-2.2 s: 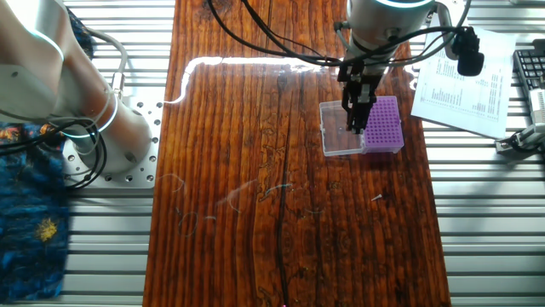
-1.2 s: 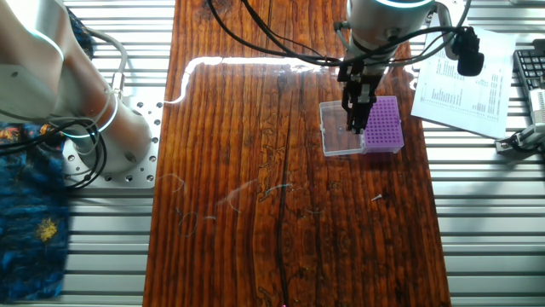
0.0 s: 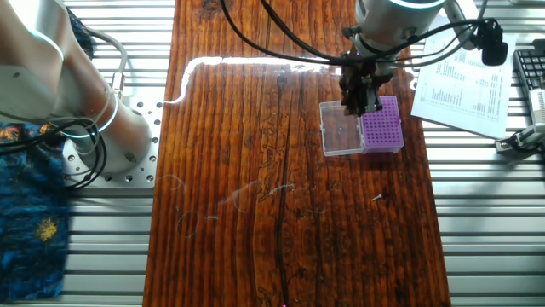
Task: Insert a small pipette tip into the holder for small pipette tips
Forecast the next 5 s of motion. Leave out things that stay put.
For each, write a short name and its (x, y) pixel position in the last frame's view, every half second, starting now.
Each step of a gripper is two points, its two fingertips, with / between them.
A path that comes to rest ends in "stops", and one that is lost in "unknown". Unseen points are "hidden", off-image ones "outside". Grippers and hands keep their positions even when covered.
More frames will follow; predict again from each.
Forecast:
gripper: (346, 106)/(348, 110) (349, 112)/(349, 112) (351, 124)/(351, 124) (360, 139)/(360, 139) (374, 151)/(374, 151) (377, 153)/(377, 153) (378, 154)/(378, 154) (377, 154)/(377, 154) (378, 154)/(378, 154) (383, 163)/(383, 163) (385, 169)/(385, 170)

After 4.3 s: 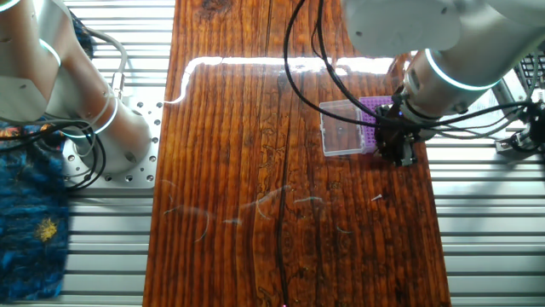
gripper: (379, 155)/(379, 155) (385, 165)/(385, 165) (388, 174)/(390, 178) (390, 186)/(390, 186) (387, 185)/(391, 193) (385, 188)/(389, 196) (383, 189)/(387, 197) (379, 191)/(383, 199) (378, 192)/(382, 199) (382, 194)/(382, 195) (380, 193)/(384, 201)

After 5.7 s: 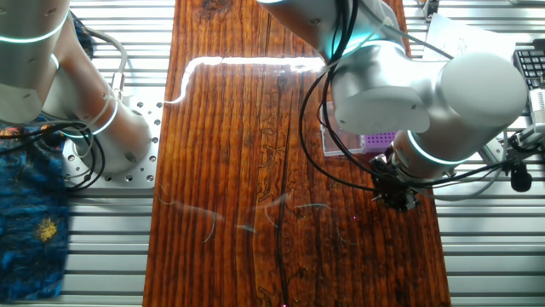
small clear pipette tip: (376, 198) (376, 198) (376, 198) (376, 198) (378, 196) (380, 194) (388, 184) (405, 163) (414, 143) (415, 132) hidden
gripper: (379, 194)/(383, 201) (380, 197)/(381, 198) (378, 194)/(383, 201) (378, 194)/(383, 201) (381, 197)/(381, 198) (384, 193)/(385, 195) (394, 179)/(395, 180) (409, 158)/(411, 159) (415, 136)/(417, 137) (414, 127)/(416, 127) (414, 127)/(415, 127)

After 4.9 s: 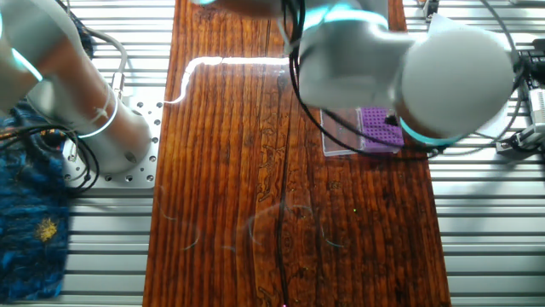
gripper: (414, 127)/(416, 127) (413, 125)/(414, 125) (409, 114)/(411, 114) (408, 106)/(409, 106) (402, 98)/(404, 98) (397, 99)/(398, 99) (396, 102)/(397, 102) (395, 99)/(396, 99) (390, 99)/(392, 99) (388, 99)/(389, 99) (386, 101)/(387, 101)

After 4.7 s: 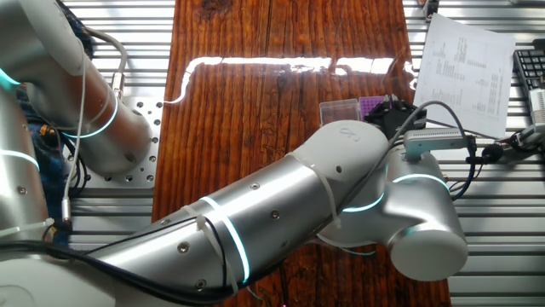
gripper: (386, 101)/(388, 100) (385, 102)/(386, 102) (384, 103)/(385, 103) (384, 103)/(386, 103) (384, 101)/(385, 101) (381, 101)/(382, 100) (374, 103)/(376, 103) stops

